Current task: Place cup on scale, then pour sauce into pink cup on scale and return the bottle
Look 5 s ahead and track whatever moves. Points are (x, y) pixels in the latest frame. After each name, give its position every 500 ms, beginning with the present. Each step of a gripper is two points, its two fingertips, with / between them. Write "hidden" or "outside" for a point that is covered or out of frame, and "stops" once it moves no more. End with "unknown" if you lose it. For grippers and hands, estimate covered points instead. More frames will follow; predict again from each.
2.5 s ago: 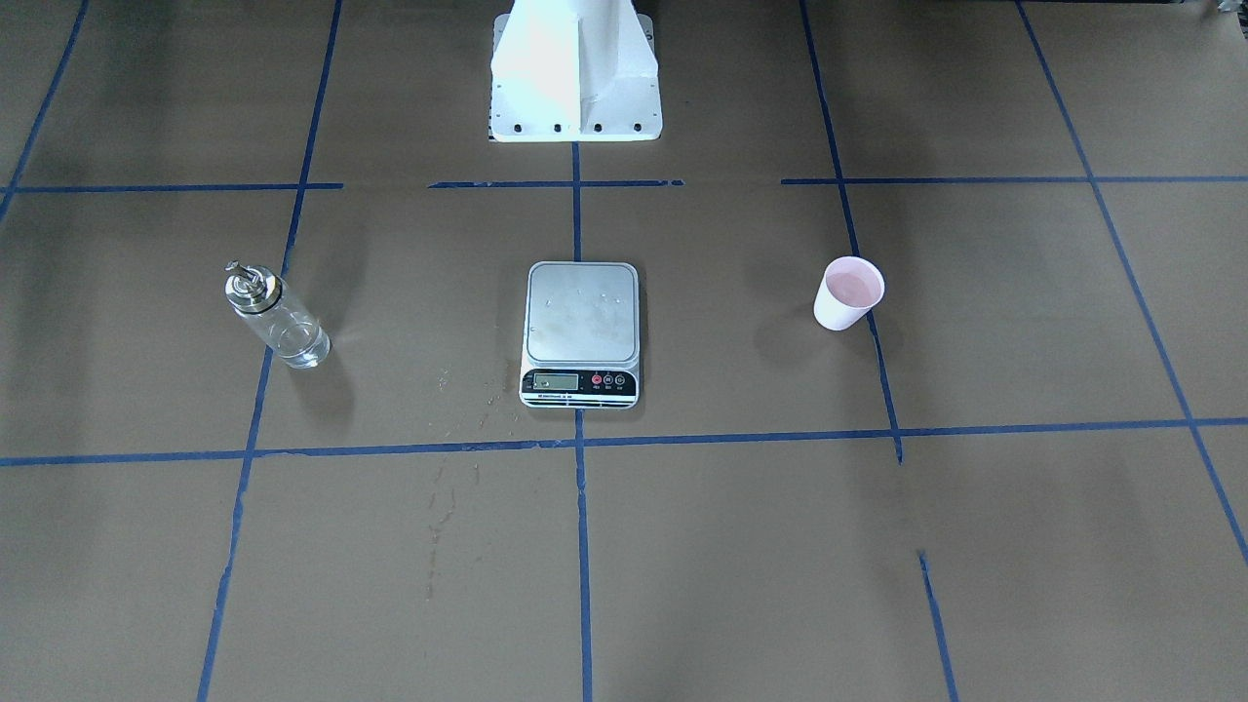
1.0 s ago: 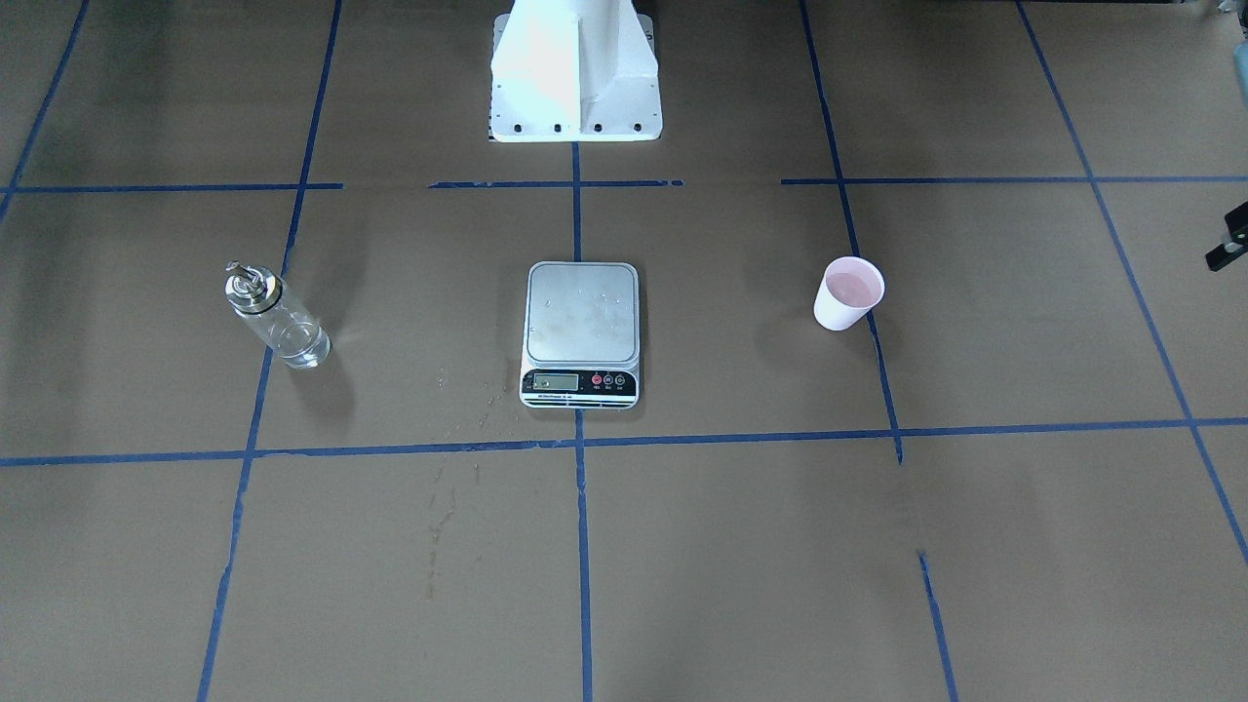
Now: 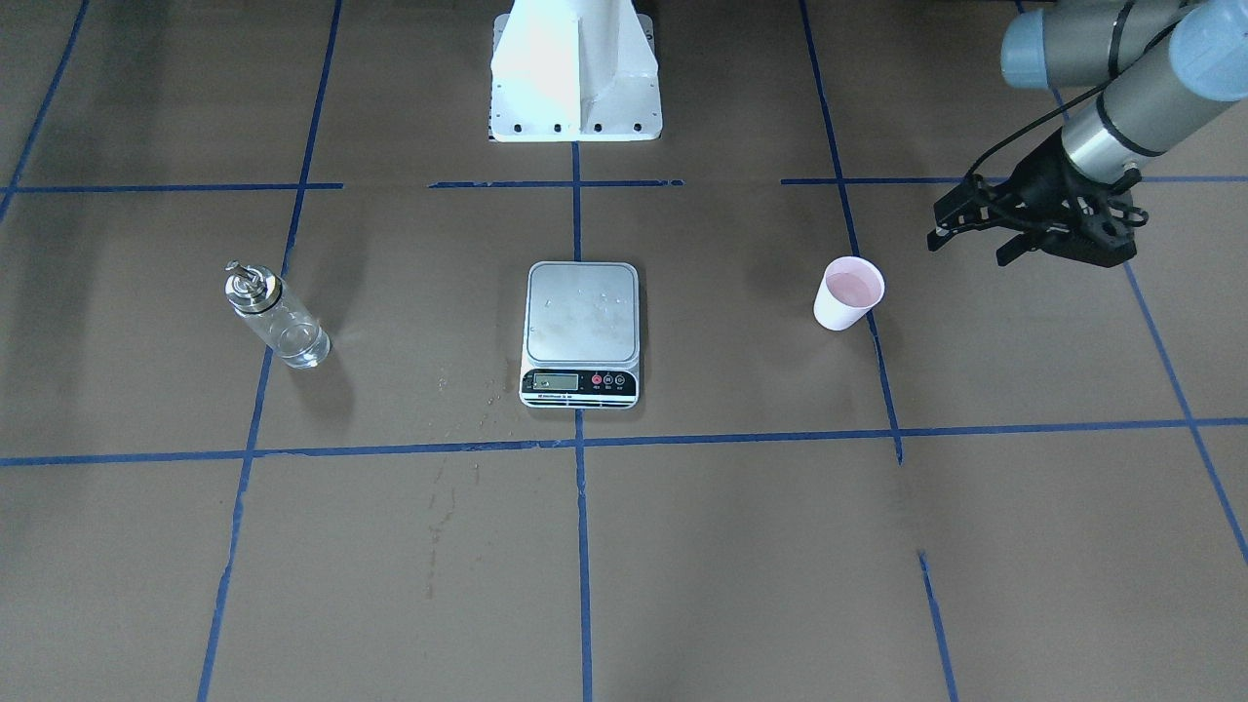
pink cup: (848, 293) (848, 293) (848, 293) (827, 290) (785, 286) (727, 284) (657, 283) (594, 284) (587, 295) (580, 305) (579, 305)
robot's left gripper: (976, 268)/(913, 255) (938, 289)/(879, 279) (909, 287)/(855, 276) (876, 287)/(865, 284) (843, 284)/(841, 284) (720, 264)/(718, 264) (636, 270)/(633, 270) (618, 272)/(616, 272) (613, 285)/(611, 285) (611, 288)/(596, 287) (663, 236)/(594, 228)
robot's right gripper: outside outside outside outside outside outside outside outside outside outside (23, 323)/outside

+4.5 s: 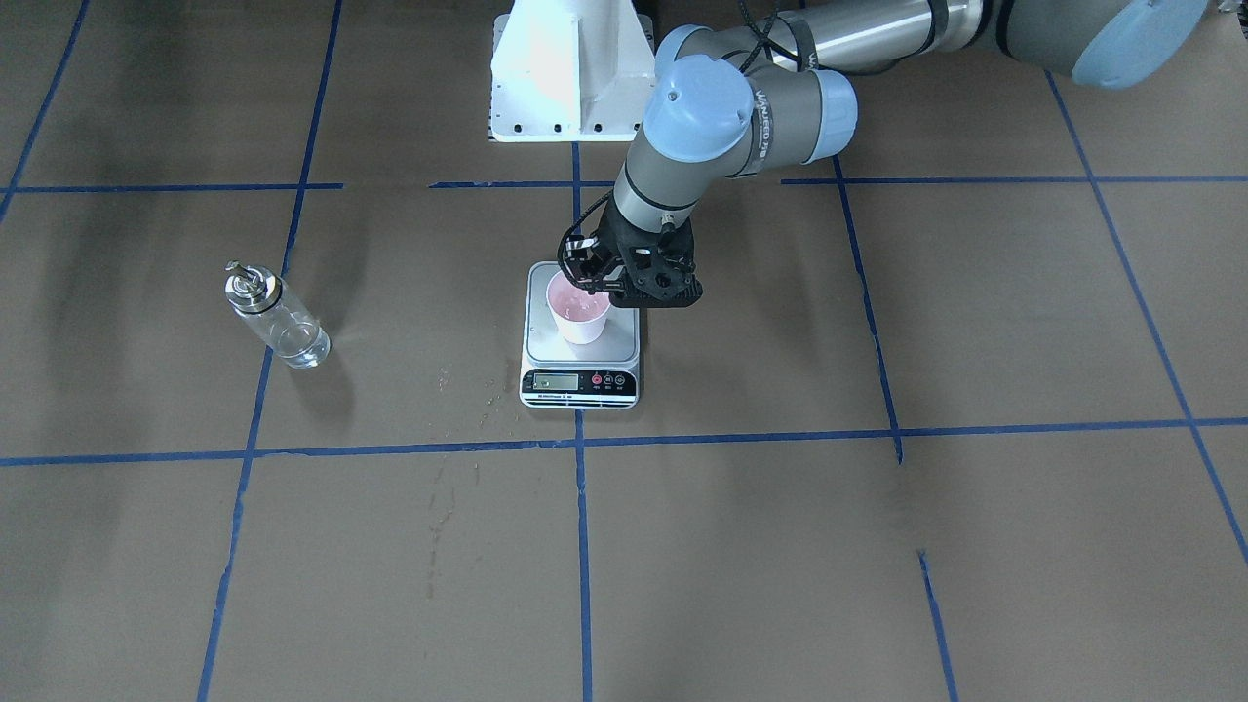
robot's left gripper: (614, 286)/(594, 285) (667, 231)/(597, 222) (698, 231)/(626, 223) (713, 242)/(641, 236) (753, 258)/(680, 251) (794, 265)/(721, 254) (833, 273)/(758, 258) stops
robot's right gripper: outside (32, 317)/outside (183, 273)/(116, 299) (258, 231)/(191, 256) (316, 232)/(246, 248) (319, 241)/(251, 248) (311, 258)/(242, 263) (309, 273)/(240, 276) (309, 290)/(239, 291) (319, 302)/(248, 303) (314, 312)/(241, 312)

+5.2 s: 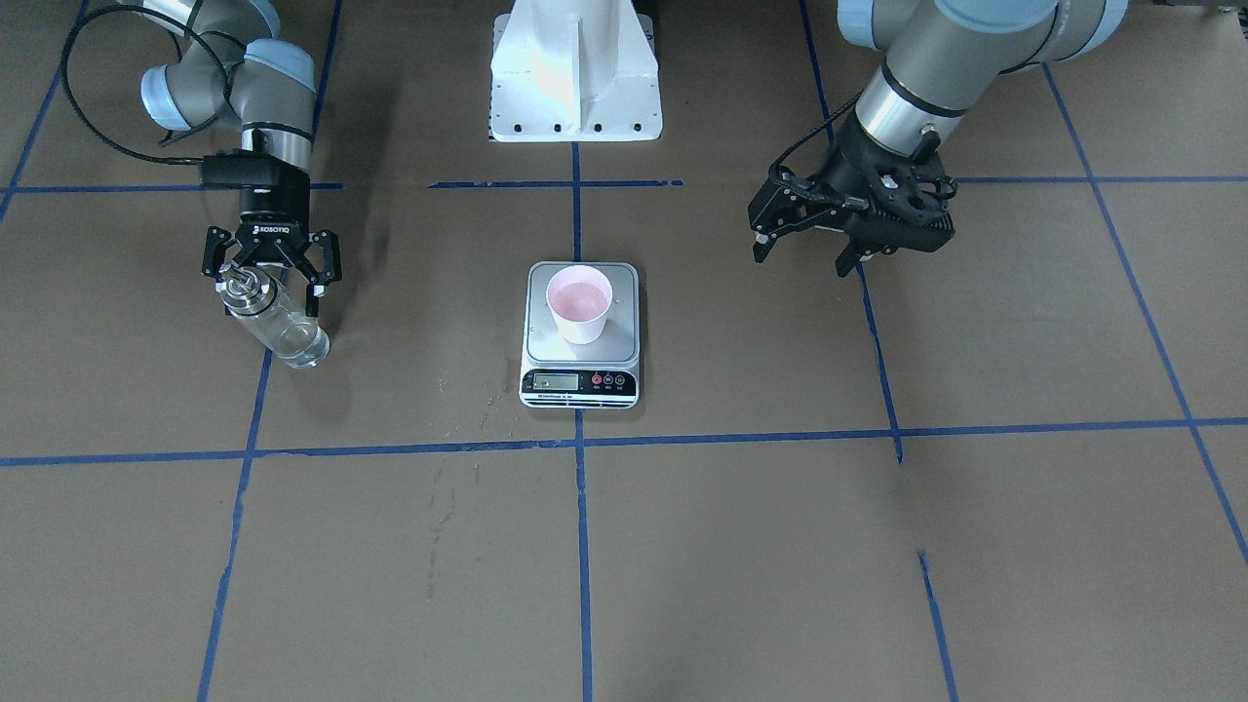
clear glass bottle with metal spout: (281, 320) (281, 320) (281, 320) (281, 320) (277, 318) (285, 309) (301, 293) (331, 285) (369, 275) (406, 264) (418, 263)
robot's left gripper: (836, 270)/(760, 255) (838, 268)/(762, 253) (839, 268)/(763, 254) (838, 265)/(763, 249) (840, 256)/(764, 241) (839, 247)/(763, 232) (841, 242)/(764, 227) (849, 245)/(772, 230) (946, 262)/(863, 240) (983, 268)/(899, 245) (989, 269)/(904, 247)
robot's right gripper: (310, 317)/(238, 316) (319, 322)/(246, 321) (319, 331)/(247, 329) (315, 339)/(242, 336) (318, 346)/(252, 344) (325, 343)/(271, 347) (344, 325)/(291, 334) (368, 318)/(311, 324) (409, 312)/(349, 312) (428, 310)/(371, 304) (435, 300)/(383, 291)

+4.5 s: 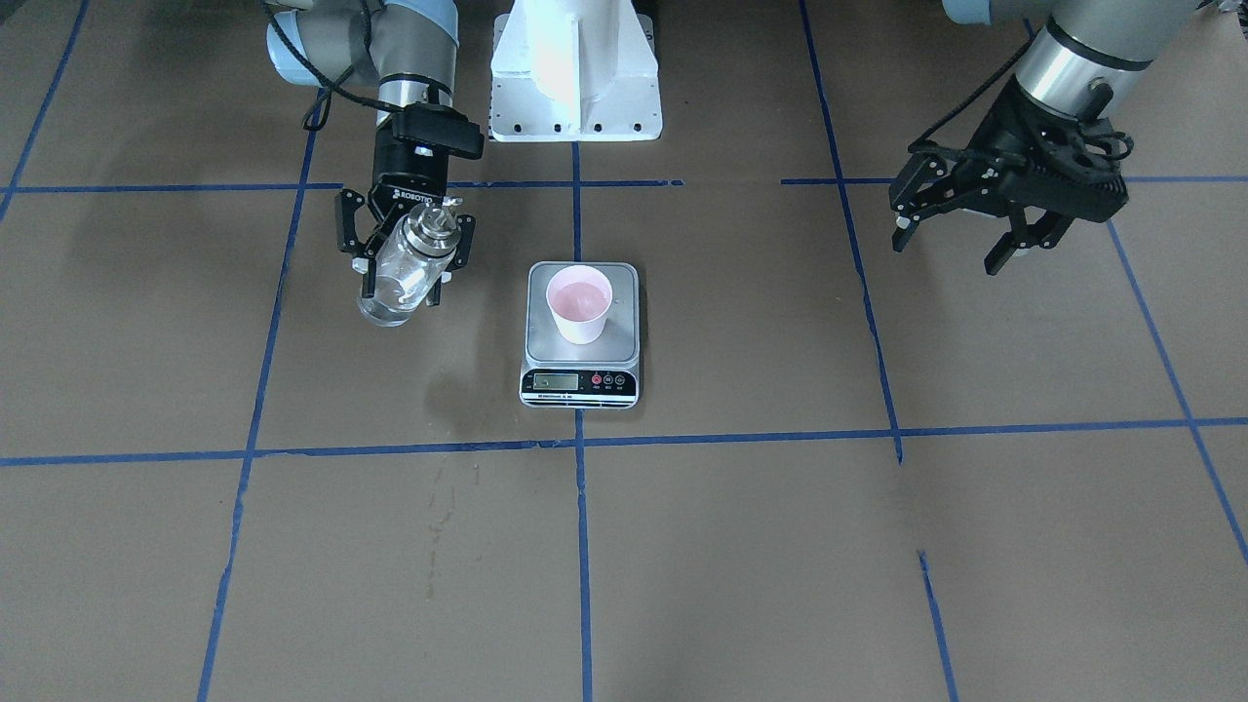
clear glass bottle with metal spout: (409, 263) (419, 263) (428, 263) (428, 268) (422, 277) (429, 280) (436, 282) stops
robot's right gripper: (429, 308)/(373, 302) (435, 300)/(383, 290) (437, 301)/(393, 289) (422, 312)/(392, 299) (408, 315)/(392, 300) (411, 321)/(403, 306) (413, 320)/(411, 304) (415, 318)/(419, 300) stops

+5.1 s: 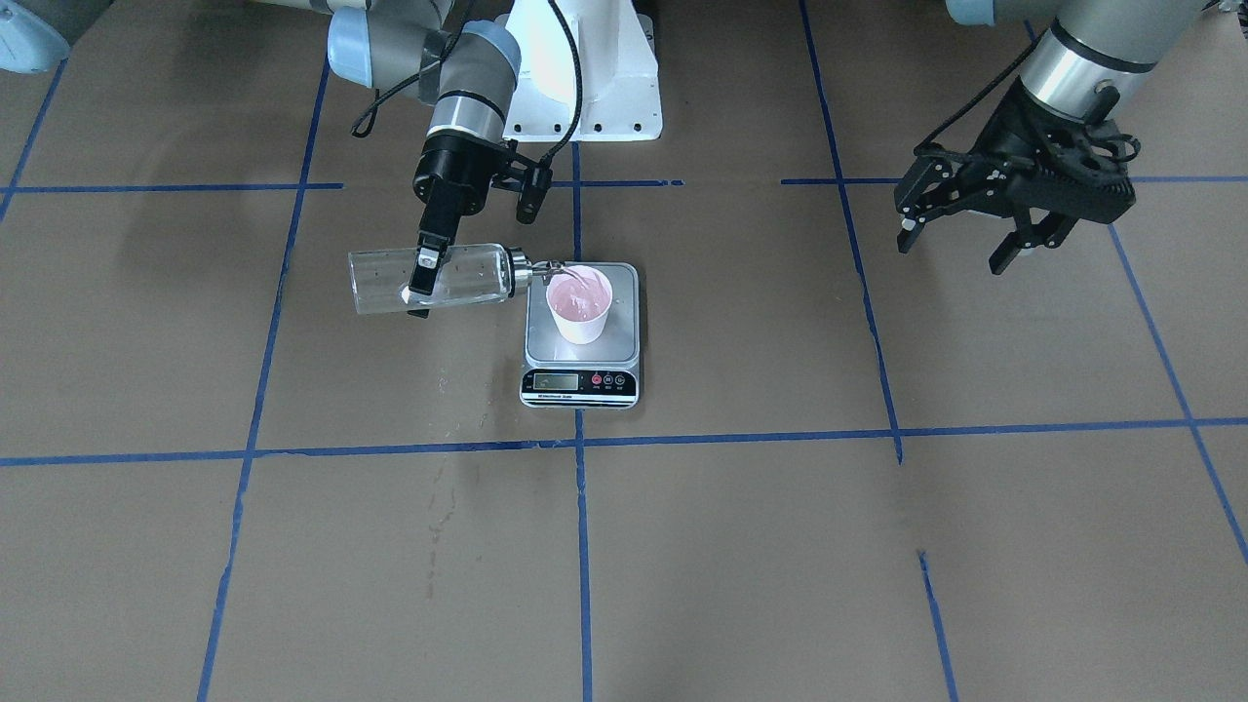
clear glass bottle with metal spout: (443, 277) (445, 278) (447, 278) (430, 281) (357, 292) (284, 302) (263, 310) (257, 318) (253, 324) stops
robot's right gripper: (418, 316)/(421, 297) (424, 318)/(413, 297) (441, 321)/(406, 304) (459, 319)/(406, 313) (388, 332)/(331, 331) (317, 338)/(264, 339) (300, 344)/(249, 345) (296, 350)/(245, 350) (287, 358)/(236, 357) (285, 359)/(233, 358) (293, 351)/(220, 349)

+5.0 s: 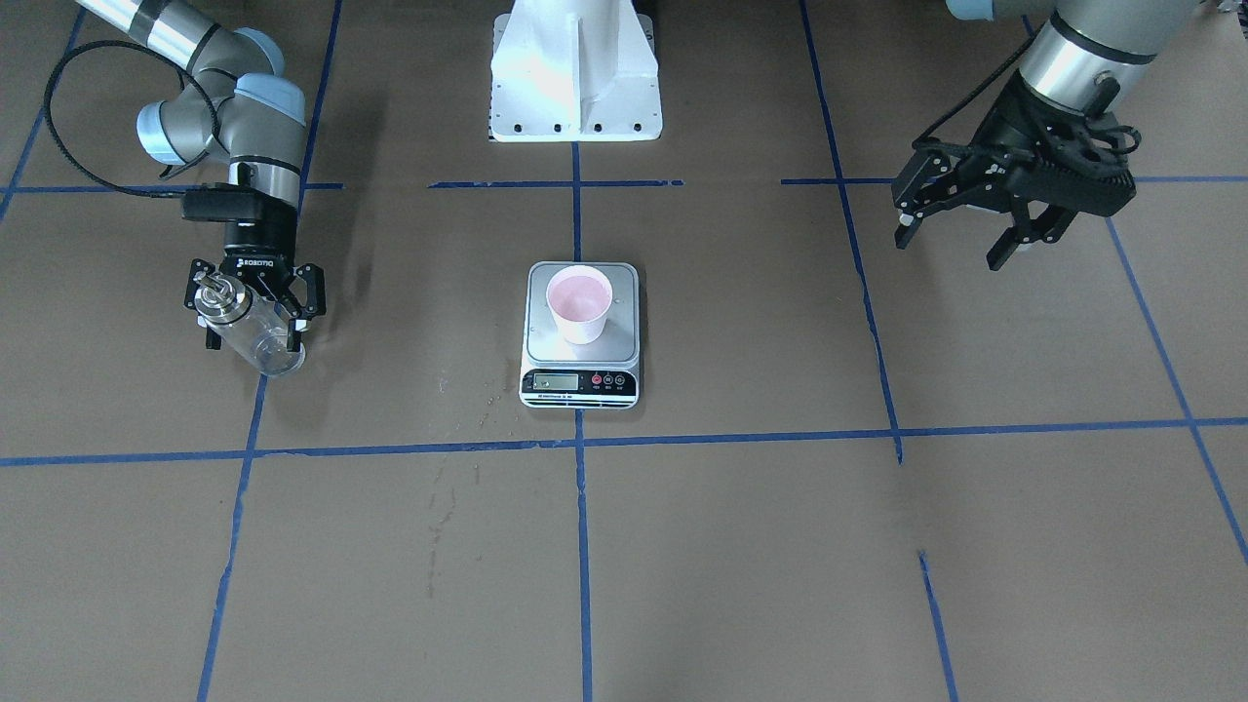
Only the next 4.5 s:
robot's left gripper: (987, 264)/(903, 242) (986, 262)/(901, 242) (982, 252)/(898, 231) (981, 248)/(897, 226) (981, 245)/(897, 224) (983, 250)/(899, 229) (987, 256)/(902, 235) (1073, 299)/(982, 278) outside/(1178, 318) outside
robot's right gripper: (293, 352)/(220, 350) (298, 329)/(226, 329) (306, 293)/(236, 298) (283, 256)/(216, 267) (201, 248)/(133, 261) (152, 269)/(80, 280) (72, 318)/outside outside outside outside

